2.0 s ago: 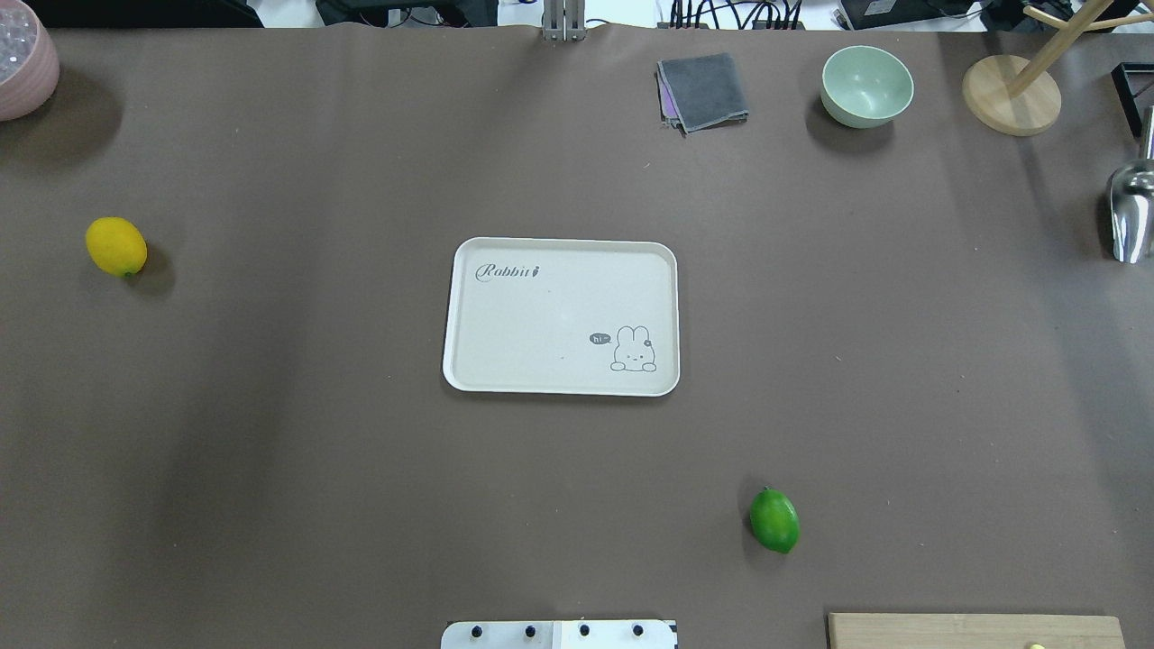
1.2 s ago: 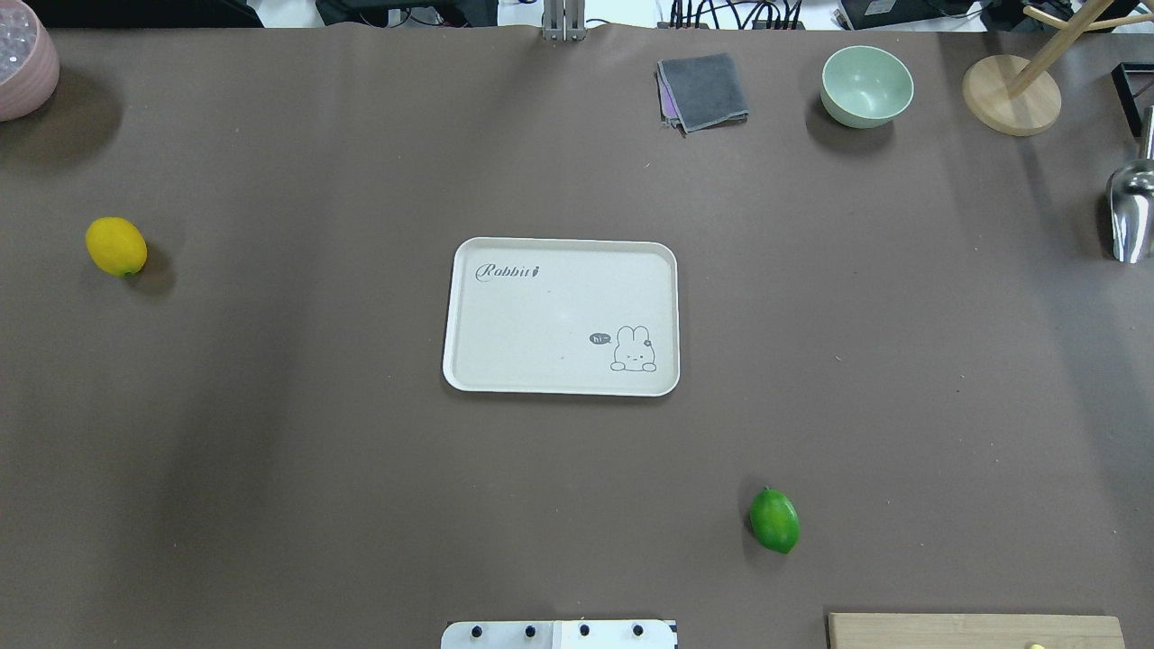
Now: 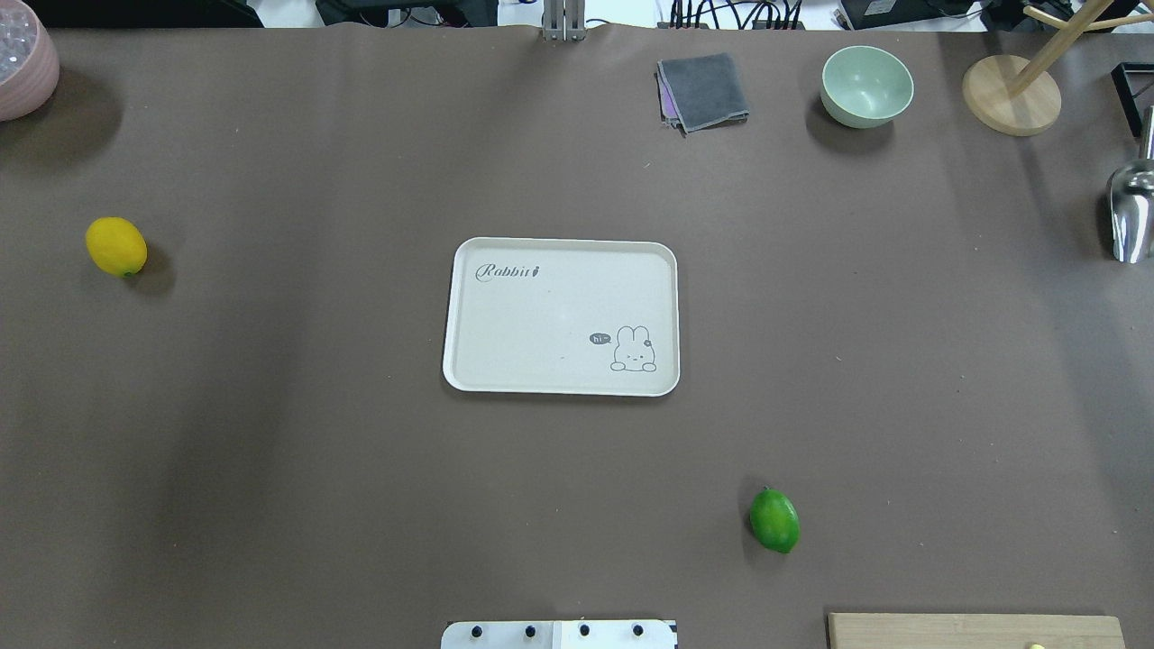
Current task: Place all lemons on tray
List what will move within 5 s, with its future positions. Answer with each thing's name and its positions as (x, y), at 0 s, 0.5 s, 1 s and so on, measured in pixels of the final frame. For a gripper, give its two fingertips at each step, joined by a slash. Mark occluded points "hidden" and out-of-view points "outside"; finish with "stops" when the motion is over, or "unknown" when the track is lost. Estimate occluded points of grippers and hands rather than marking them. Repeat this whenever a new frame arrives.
robot's left gripper: outside outside outside outside outside outside outside outside outside outside/(69, 179) (27, 201)/(95, 188)
robot's right gripper: outside outside outside outside outside outside outside outside outside (1147, 239)/outside (1069, 256)/(1134, 258)

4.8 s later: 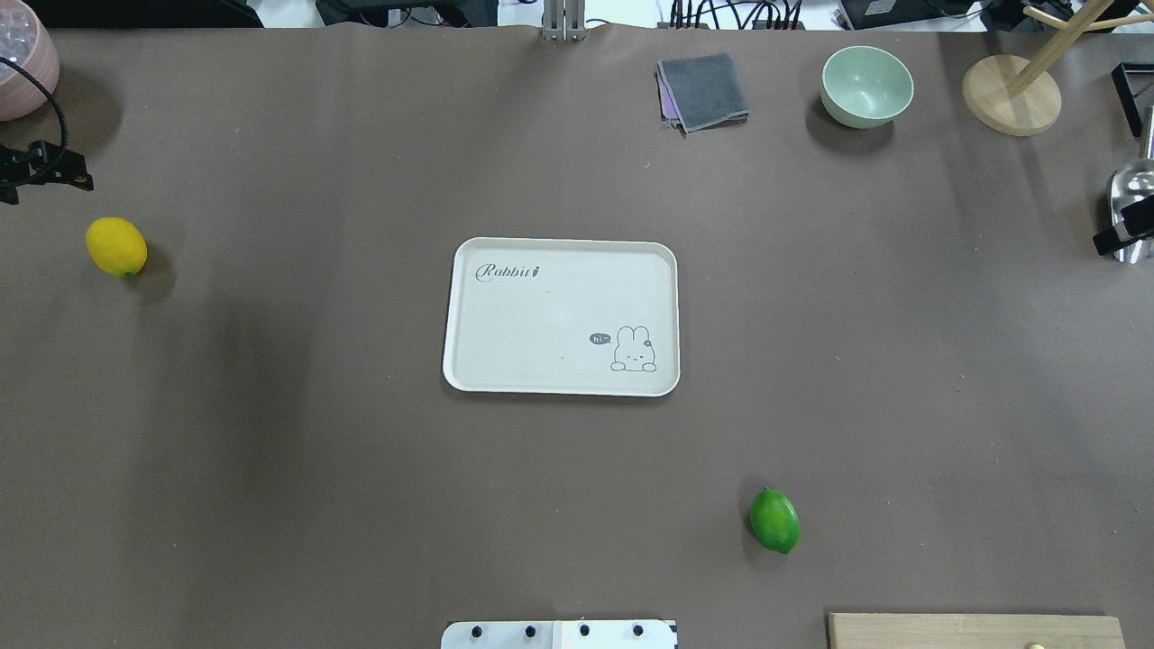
yellow lemon: (117, 247) (117, 247) (118, 247) (124, 247) (131, 231) (139, 194) (152, 167) (231, 155) (280, 150) (307, 160) (345, 181)
green lemon: (774, 521) (774, 521) (774, 521) (774, 521) (774, 521) (774, 521) (774, 521) (774, 521) (774, 521) (771, 513) (767, 498)
robot's left gripper: (14, 194)/(84, 183) (55, 216)/(119, 201) (81, 235)/(145, 220) (94, 256)/(156, 243) (109, 253)/(153, 242) (112, 210)/(158, 195) (159, 172)/(207, 157) (241, 167)/(289, 153) (269, 165)/(315, 153) (276, 163)/(322, 150) (314, 184)/(360, 172)
robot's right gripper: (1101, 246)/outside (1032, 270)/(1100, 274) (998, 284)/(1069, 290) (968, 280)/(1040, 288) (936, 279)/(1010, 288) (864, 307)/(940, 314) (782, 377)/(857, 380) (738, 460)/(811, 454) (734, 504)/(805, 494) (740, 513)/(807, 502) (752, 511)/(791, 506)

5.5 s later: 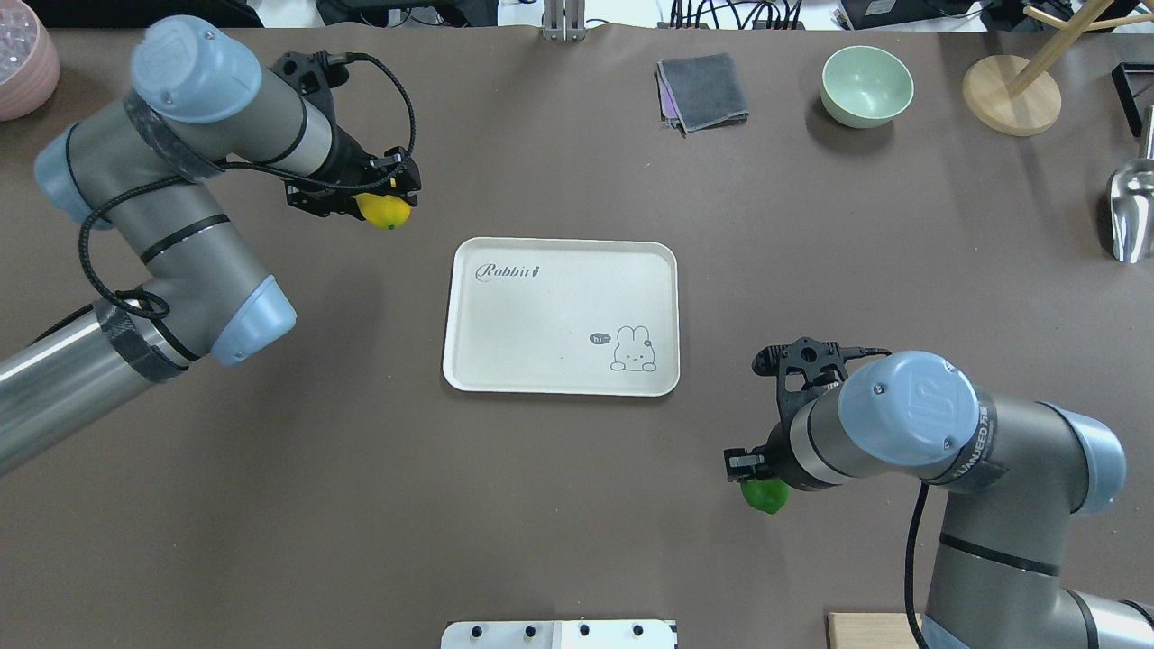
yellow lemon: (380, 200) (448, 243) (493, 289) (503, 304) stops
green lemon: (763, 483) (731, 419) (703, 356) (678, 331) (650, 317) (632, 321) (624, 318) stops
robot's left gripper: (363, 212)/(409, 201) (430, 257)/(476, 248) (472, 307)/(516, 299) (474, 314)/(532, 301) (456, 278)/(518, 266) (385, 216)/(449, 205) (352, 181)/(416, 168) (307, 165)/(371, 167) (218, 157)/(283, 163) (155, 194)/(221, 201) outside/(53, 197)
robot's right gripper: (742, 475)/(781, 471) (708, 405)/(748, 404) (683, 339)/(723, 341) (654, 313)/(693, 315) (622, 298)/(658, 301) (612, 308)/(647, 311) (604, 301)/(650, 305) (628, 230)/(693, 244) (758, 195)/(823, 198) (900, 178)/(964, 175) (1105, 216)/outside

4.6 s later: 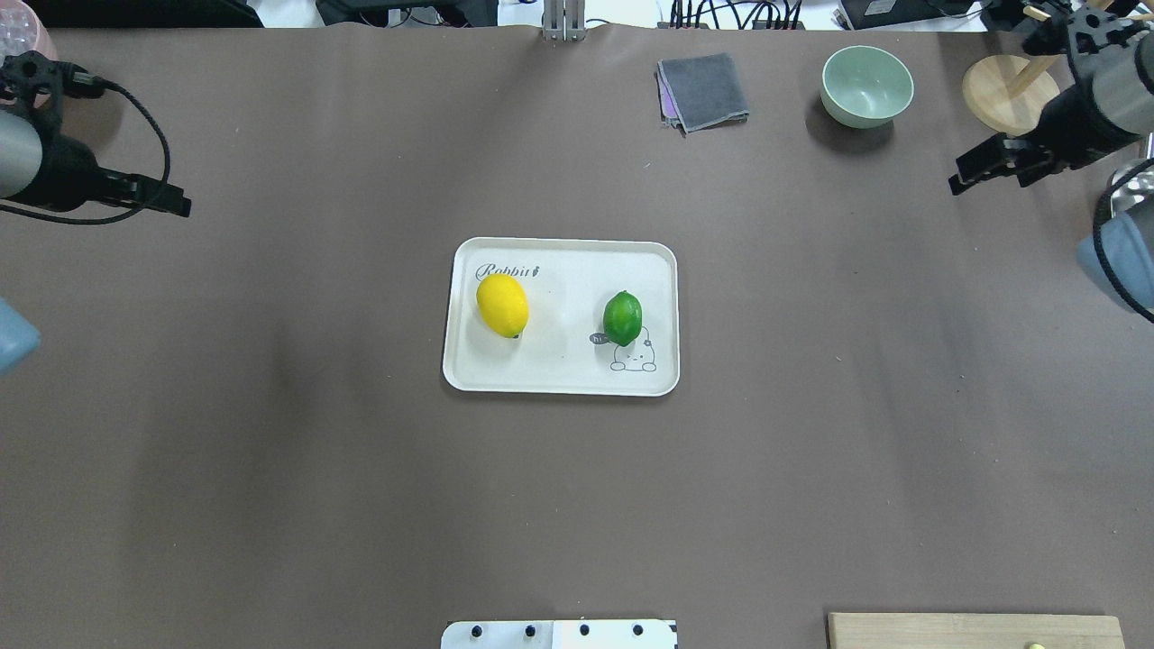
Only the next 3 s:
robot's left gripper: (118, 197)/(184, 207) outside outside outside stops
robot's right gripper: (957, 187)/(1020, 179) outside outside outside stops

